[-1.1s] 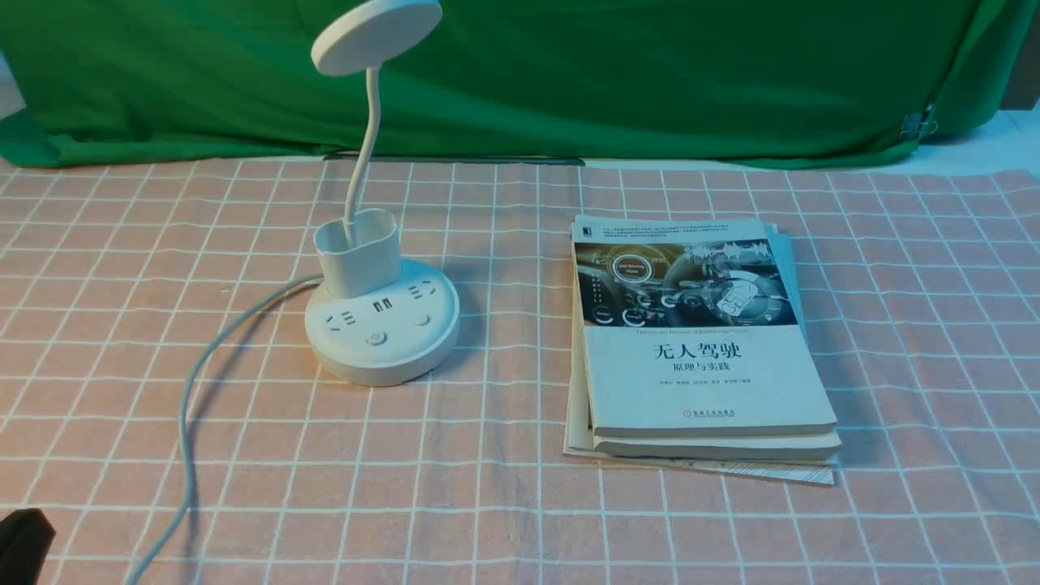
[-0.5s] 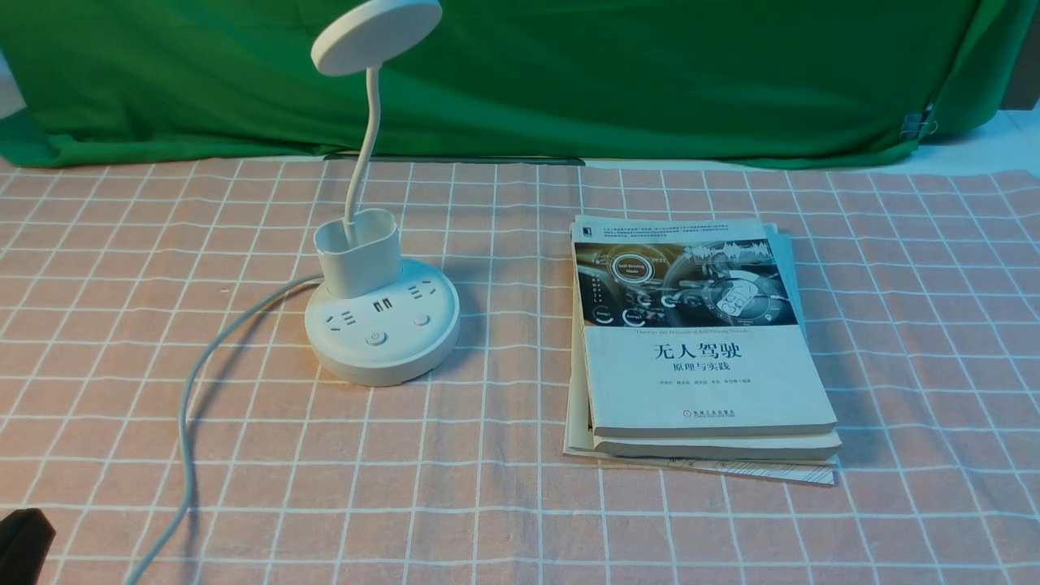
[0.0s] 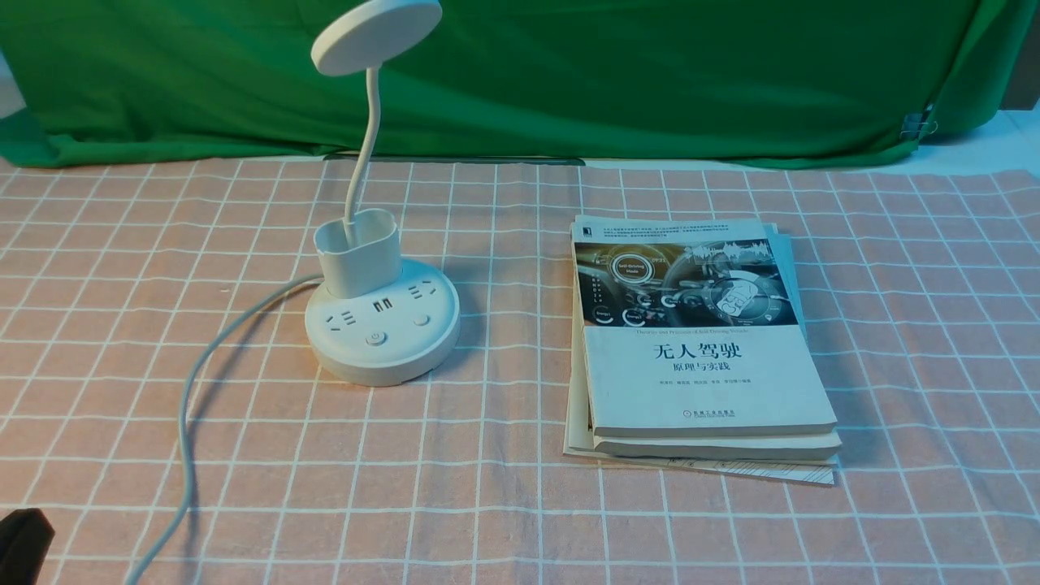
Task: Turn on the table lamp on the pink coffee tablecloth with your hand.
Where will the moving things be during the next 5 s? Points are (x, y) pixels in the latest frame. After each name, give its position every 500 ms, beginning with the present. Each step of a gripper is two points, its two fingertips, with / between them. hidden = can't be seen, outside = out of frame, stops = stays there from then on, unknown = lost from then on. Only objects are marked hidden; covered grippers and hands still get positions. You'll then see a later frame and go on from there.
robot's left gripper: (40, 507)/(40, 508) outside outside (99, 391)/(99, 391) (398, 366)/(398, 366) (436, 297)/(437, 297) (432, 288)/(432, 288) (435, 311)/(435, 311) (437, 319)/(437, 319) (443, 274)/(443, 274) (432, 313)/(432, 313)

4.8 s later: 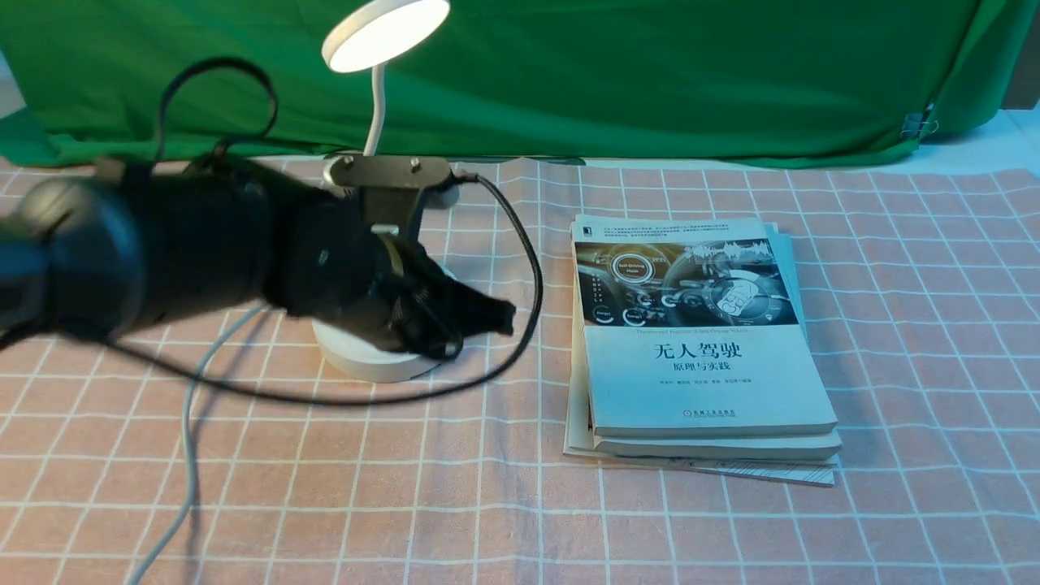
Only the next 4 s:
robot's left gripper: (457, 318)/(457, 318) (307, 345)/(307, 345) (161, 450)/(161, 450) (87, 435)/(87, 435) (38, 505)/(38, 505) (52, 514)/(53, 514) stops

